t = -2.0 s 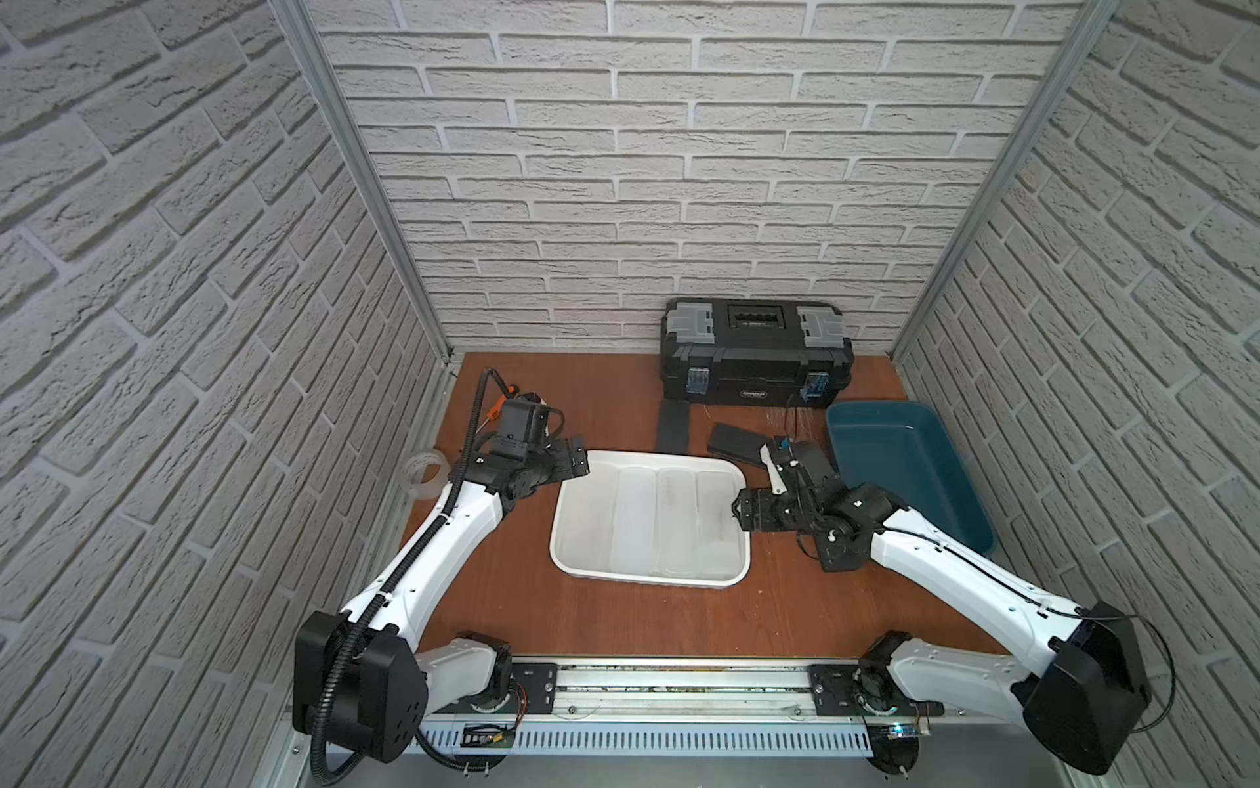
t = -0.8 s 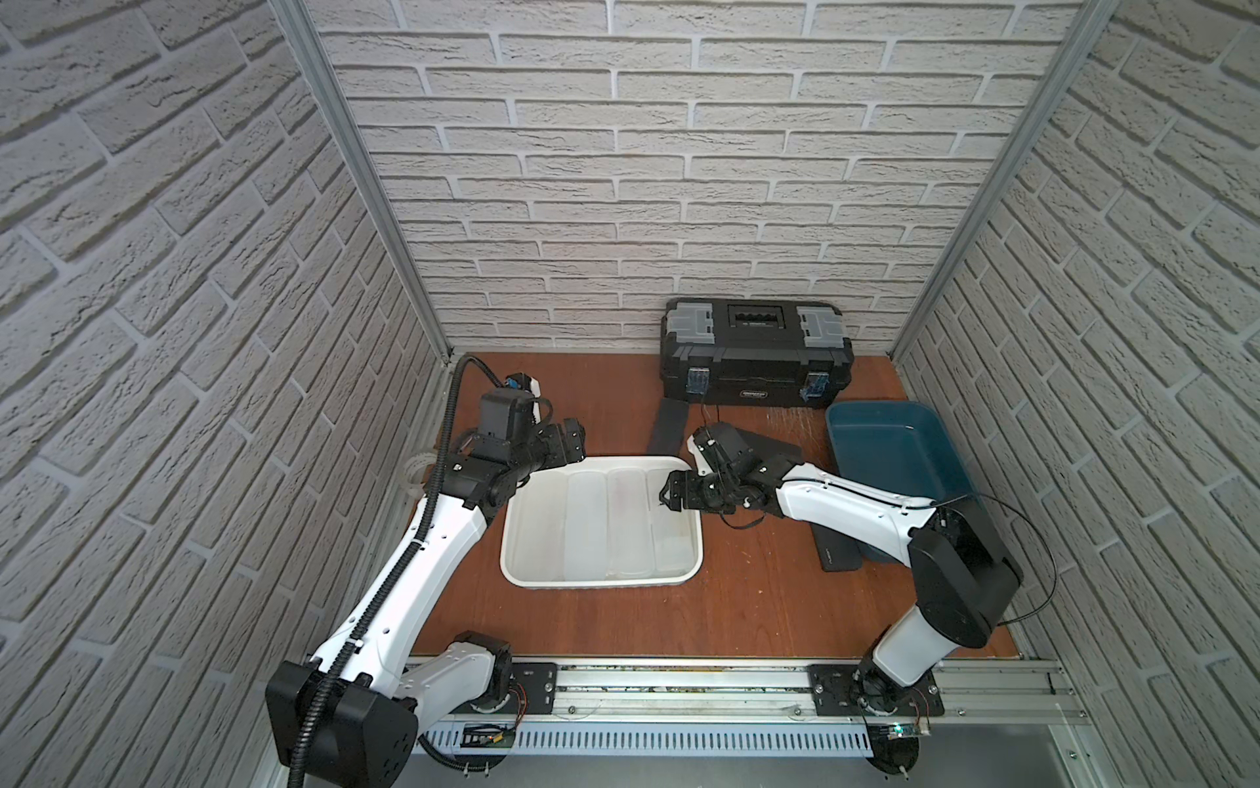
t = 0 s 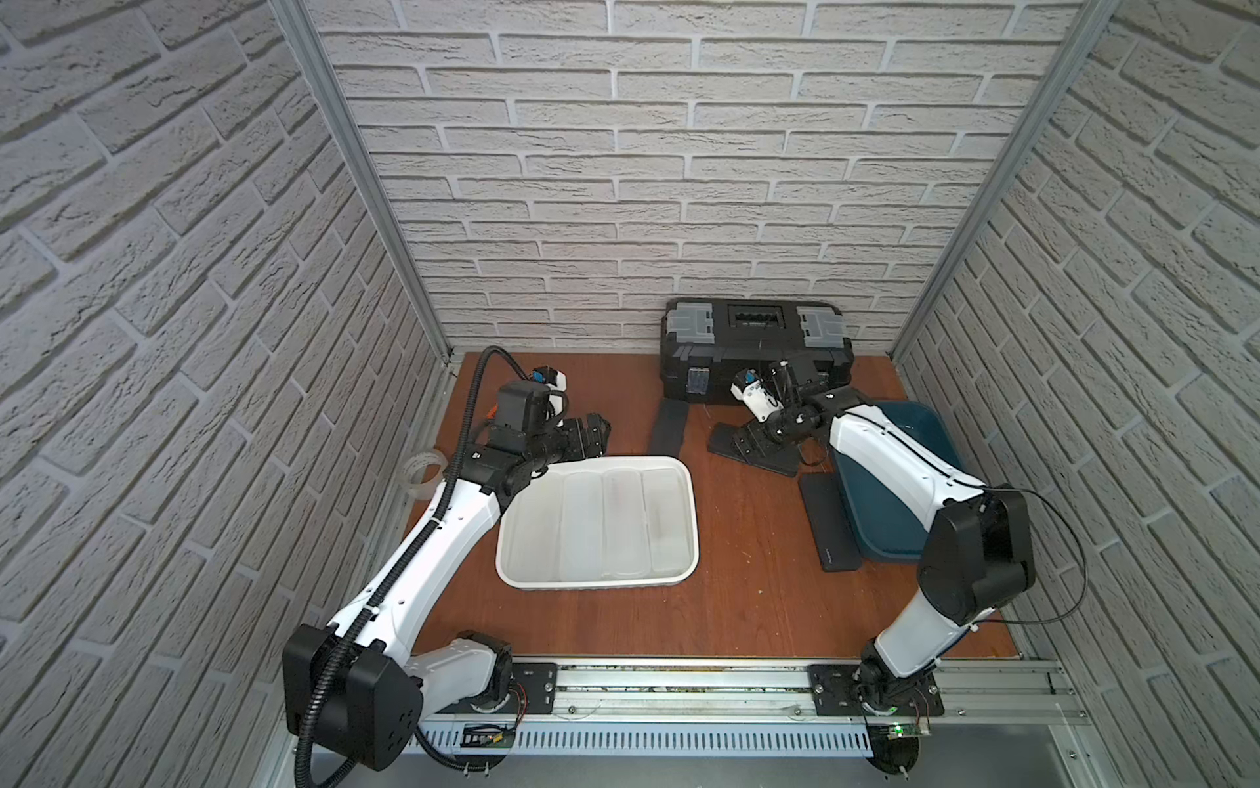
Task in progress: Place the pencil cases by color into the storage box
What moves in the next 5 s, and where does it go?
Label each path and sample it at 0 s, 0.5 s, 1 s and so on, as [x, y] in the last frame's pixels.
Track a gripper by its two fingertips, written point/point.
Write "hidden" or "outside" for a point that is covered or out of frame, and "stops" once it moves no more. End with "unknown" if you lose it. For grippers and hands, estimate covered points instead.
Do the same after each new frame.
teal storage tray: [908, 477] [908, 477] [908, 477] [908, 477] [908, 477] [908, 477] [908, 477] [908, 477] [908, 477] [908, 477] [879, 477]
black pencil case: [754, 449] [754, 449] [754, 449] [754, 449] [746, 450] [736, 451] [755, 431] [825, 429] [868, 445] [867, 460] [832, 467]
robot's right gripper: [732, 449]/[766, 427] [746, 453]/[770, 424] [747, 461]/[766, 430] [748, 466]/[765, 436] [745, 468]/[760, 439] [730, 473]/[742, 449] [743, 443]/[764, 421] [806, 421]/[838, 413] [859, 448]/[895, 451] [851, 462]/[885, 465] [813, 466]/[845, 468]

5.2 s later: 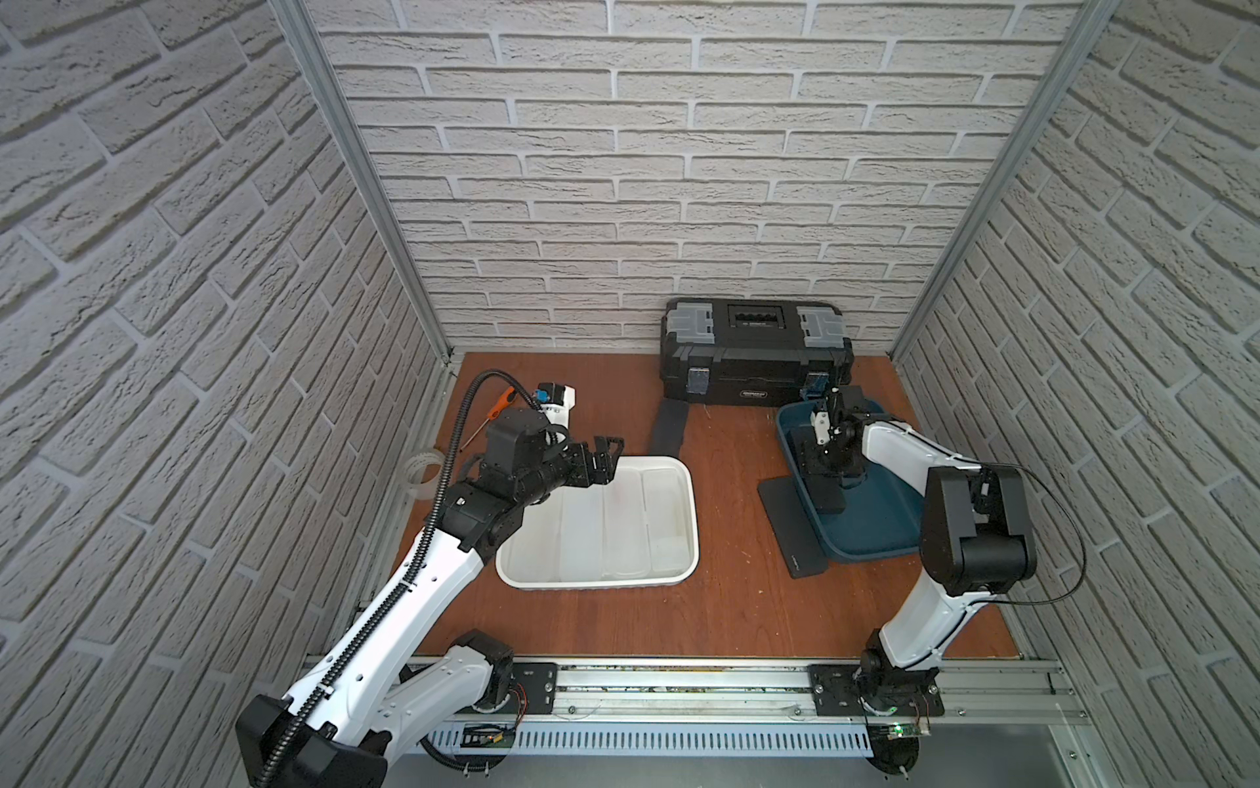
robot's left gripper: [575, 444]/[620, 442] [576, 446]/[621, 444] [577, 446]/[622, 444] [577, 446]/[621, 444] [579, 447]/[624, 445] [587, 450]/[633, 450] [613, 434]/[660, 439] [627, 428]/[668, 436] [640, 416]/[679, 423] [660, 439]/[699, 440] [684, 450]/[724, 452]
robot's right gripper: [802, 469]/[833, 469] [803, 467]/[834, 465] [801, 465]/[838, 463] [792, 445]/[831, 440] [782, 466]/[820, 457] [802, 470]/[841, 466] [809, 441]/[849, 443] [797, 437]/[836, 439] [785, 436]/[823, 436] [788, 437]/[826, 438] [788, 444]/[827, 447]

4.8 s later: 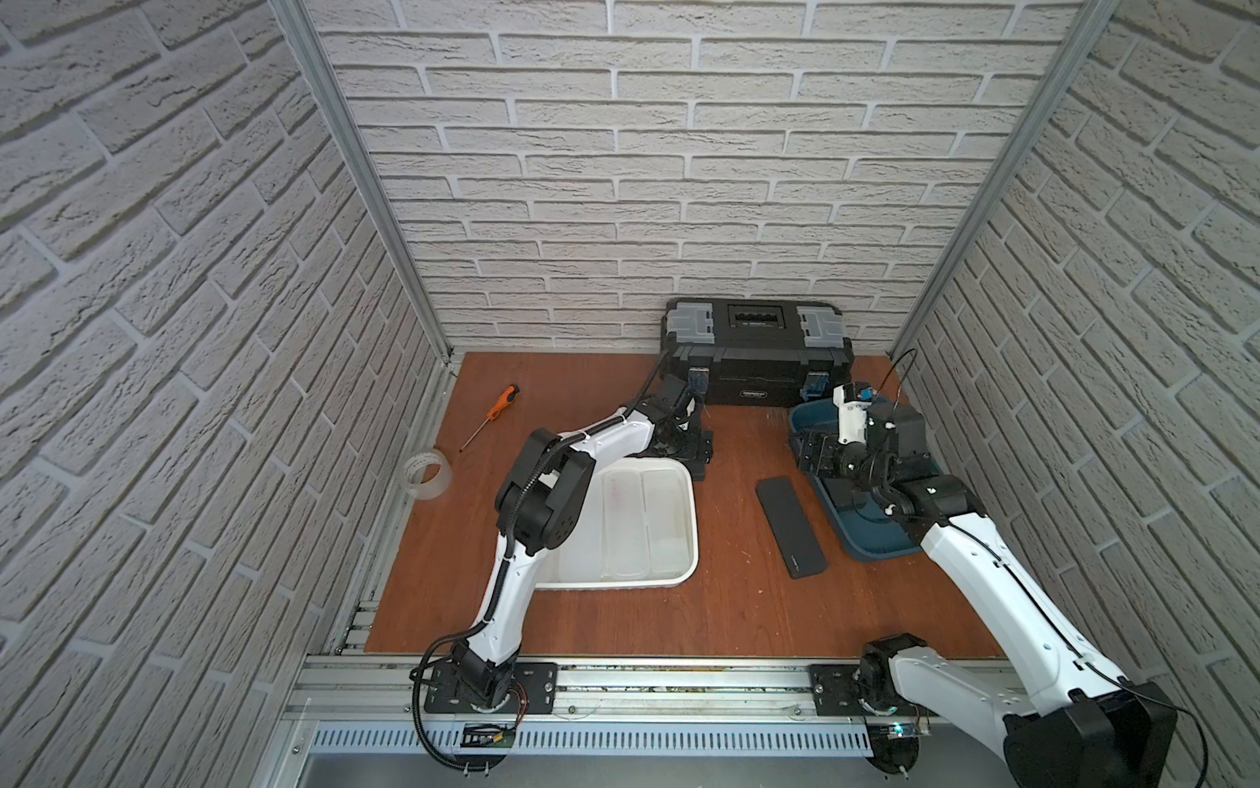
black pencil case: [689, 441] [693, 441] [693, 441] [693, 441] [694, 441] [695, 441] [706, 437] [754, 416] [837, 444] [857, 454] [870, 465]
robot's left gripper: [675, 451]/[714, 451] [663, 425]/[705, 428] [572, 407]/[620, 405] [556, 432]/[604, 428] [562, 433]/[609, 429] [566, 431]/[612, 426] [570, 430]/[616, 425] [584, 437]/[630, 435] [629, 451]/[673, 456] [633, 463]/[676, 470] [631, 460]/[674, 467]
robot's right gripper: [789, 438]/[828, 441] [781, 447]/[820, 451] [704, 457]/[743, 453] [664, 443]/[704, 440] [673, 440]/[712, 437] [677, 450]/[713, 445] [685, 454]/[714, 448] [727, 423]/[761, 416] [827, 453]/[866, 453] [843, 463]/[880, 465] [854, 475]/[890, 476]

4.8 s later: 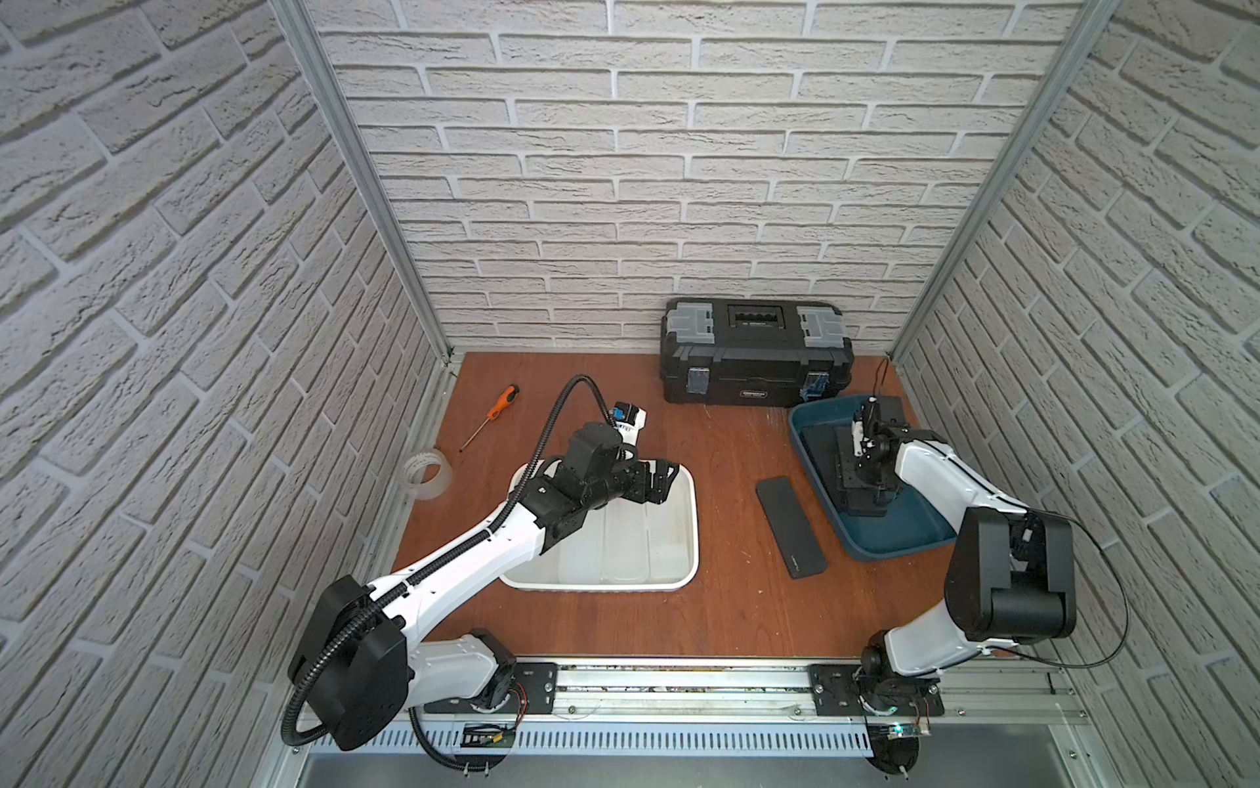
black pencil case: [860, 469] [884, 459] stops
robot's right gripper: [844, 480]/[879, 481] [866, 471]/[901, 470] [868, 469]/[902, 467] [862, 471]/[898, 469] [875, 447]/[919, 450] [816, 423]/[863, 420] [789, 513]/[833, 508] [776, 530]/[821, 522] [767, 532]/[815, 524] [768, 535]/[814, 529] [765, 540]/[806, 535]

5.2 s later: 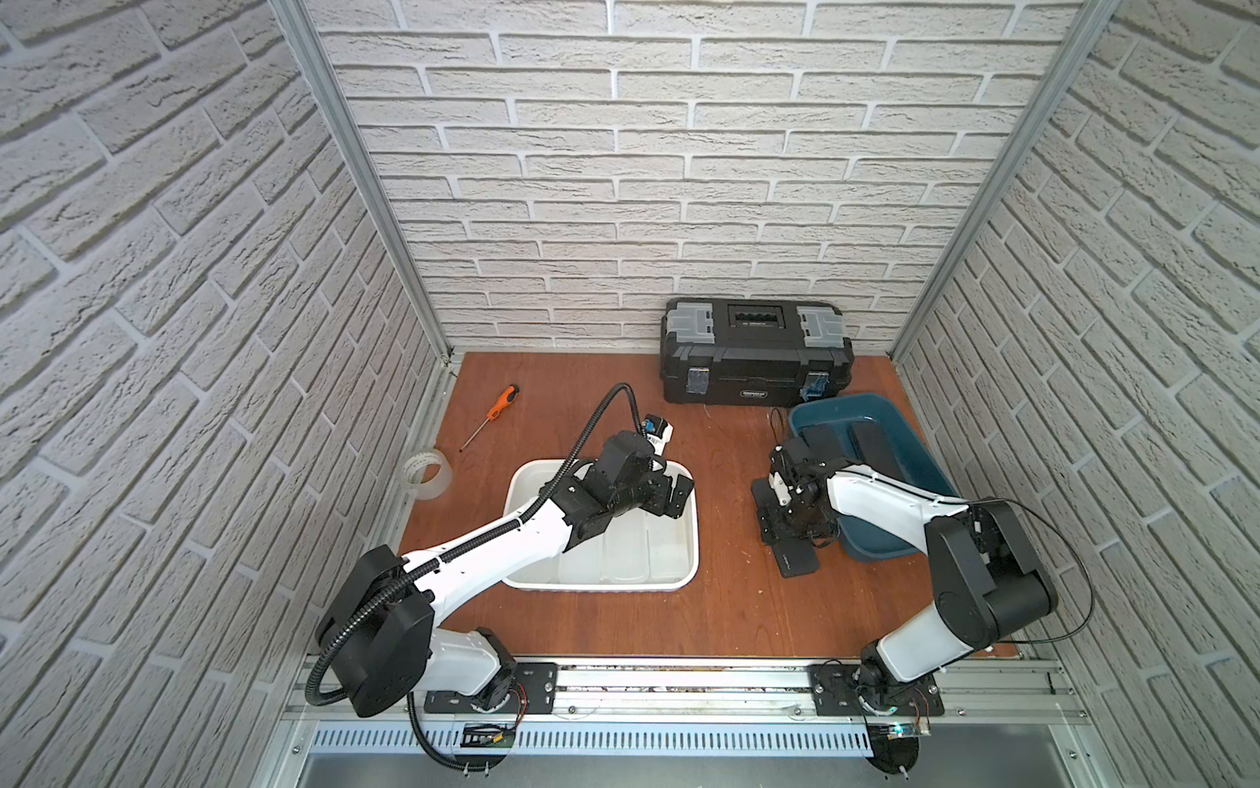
black pencil case: [784, 526] [789, 509] [797, 483] [805, 457] [829, 446] [850, 436] [845, 447] [841, 457] stops
robot's left gripper: [646, 469]/[690, 483] [646, 469]/[690, 483] [646, 469]/[690, 483] [646, 469]/[690, 483] [646, 467]/[690, 481] [638, 473]/[682, 488] [635, 472]/[679, 487] [634, 474]/[678, 489] [631, 473]/[674, 488] [630, 472]/[673, 487] [617, 468]/[661, 479]
robot's right gripper: [764, 539]/[802, 534] [765, 539]/[800, 533] [763, 517]/[796, 511] [789, 473]/[826, 465] [825, 461]/[864, 458] [832, 450]/[870, 448] [826, 461]/[861, 459] [824, 474]/[857, 470] [822, 480]/[855, 474] [821, 479]/[856, 473] [829, 457]/[878, 454]

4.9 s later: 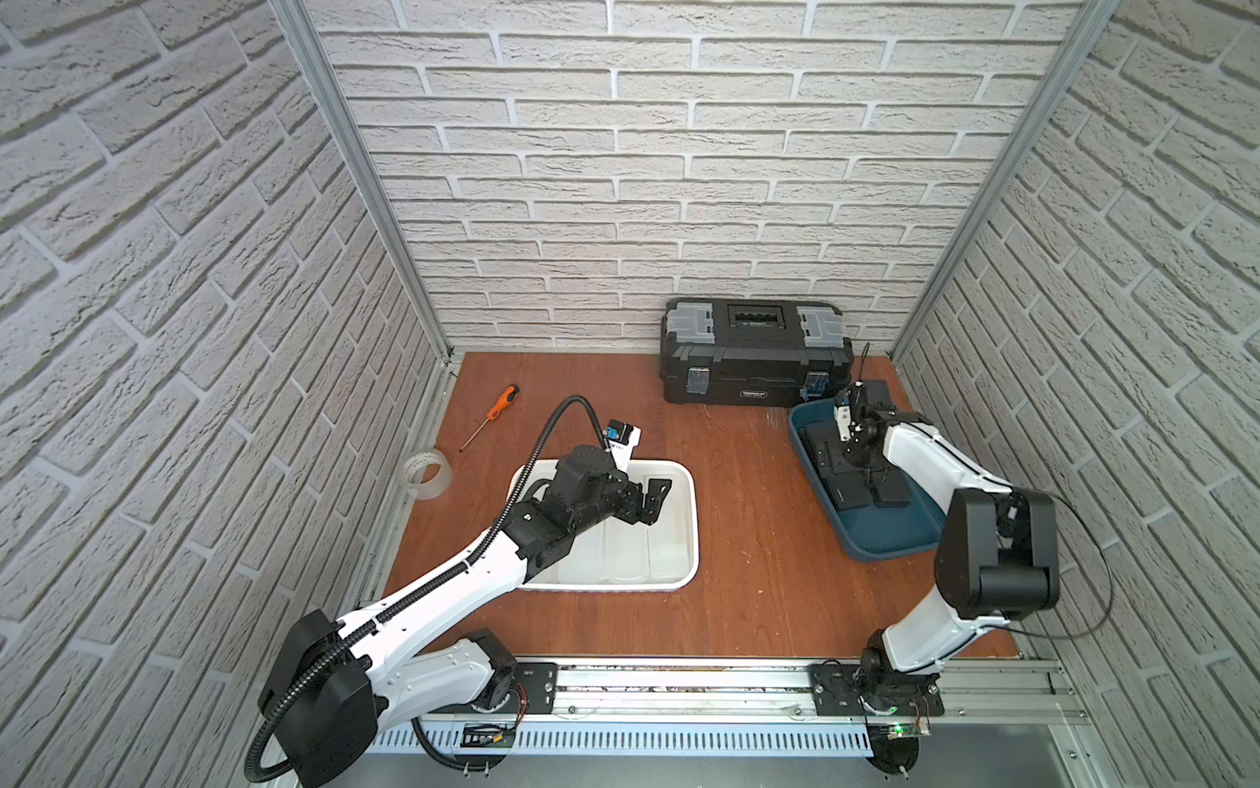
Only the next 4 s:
robot's left gripper: [622, 469]/[666, 481] [593, 448]/[641, 454] [488, 404]/[548, 401] [473, 454]/[519, 444] stops
robot's right gripper: [825, 466]/[871, 461] [831, 423]/[886, 424] [824, 443]/[878, 443] [810, 448]/[860, 447] [803, 456]/[848, 454] stops

